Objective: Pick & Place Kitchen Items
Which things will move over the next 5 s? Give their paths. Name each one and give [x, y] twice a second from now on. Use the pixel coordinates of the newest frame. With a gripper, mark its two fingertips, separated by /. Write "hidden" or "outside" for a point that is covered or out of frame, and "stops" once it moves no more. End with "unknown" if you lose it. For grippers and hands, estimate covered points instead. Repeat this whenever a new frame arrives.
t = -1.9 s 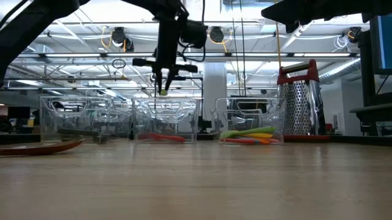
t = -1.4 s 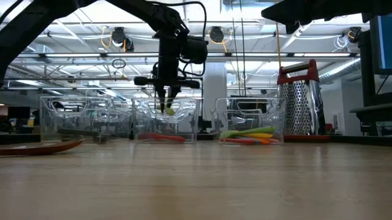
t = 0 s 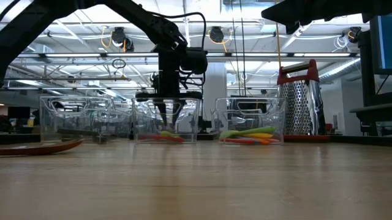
robot's left gripper: [164, 124]/[171, 124] [165, 122]/[173, 121] [174, 80]/[182, 77] [182, 42]/[191, 36] [173, 6]/outside [98, 12]/[108, 3] [67, 26]/[80, 21] [16, 73]/[40, 72] outside/[22, 113] outside/[11, 151] outside

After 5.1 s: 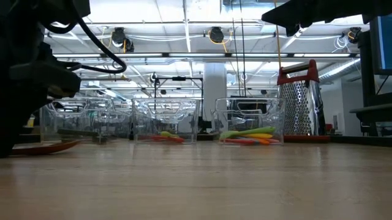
brown wooden spoon: [28, 150] [26, 150] [23, 150] [25, 150] [35, 148] [60, 139] [118, 108] [185, 73] [189, 67] [171, 89] [169, 109]
robot's left gripper: outside outside [6, 157]/[8, 157] [14, 156]/[16, 156] [35, 153]/[36, 152] [68, 145]/[69, 144] [192, 78]/[193, 77] [212, 55]/[212, 54] [194, 61]/[194, 60] [170, 83]/[171, 83] [173, 106]/[174, 106]

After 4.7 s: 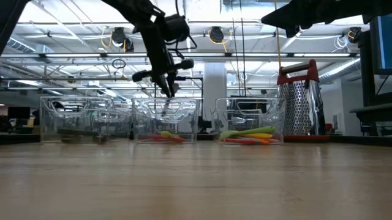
brown wooden spoon: [169, 100] [169, 115] [167, 127] [165, 131] stops
robot's left gripper: [171, 95]/[172, 95] [172, 114]/[174, 114] [171, 119]/[176, 118] [175, 112]/[185, 110] [176, 72]/[185, 67] [178, 31]/[186, 24] [187, 12]/[195, 1] outside outside outside [102, 15]/outside
robot's right gripper: [262, 20]/[262, 20] [263, 21]/[263, 21] [263, 21]/[263, 21] [263, 21]/[263, 21] [263, 24]/[263, 24] [264, 27]/[264, 27] [264, 27]/[264, 27] [264, 27]/[264, 27] [264, 28]/[264, 28] [264, 28]/[264, 28] [264, 25]/[264, 25]

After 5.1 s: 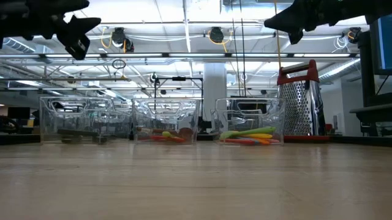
robot's left gripper: [101, 19]/[89, 3] [89, 31]/[76, 17] [90, 42]/[78, 29] [94, 55]/[85, 44] [98, 61]/[91, 50] stops
robot's right gripper: [265, 24]/[265, 24] [288, 28]/[288, 28] [289, 42]/[289, 42] [303, 59]/[303, 59] stops

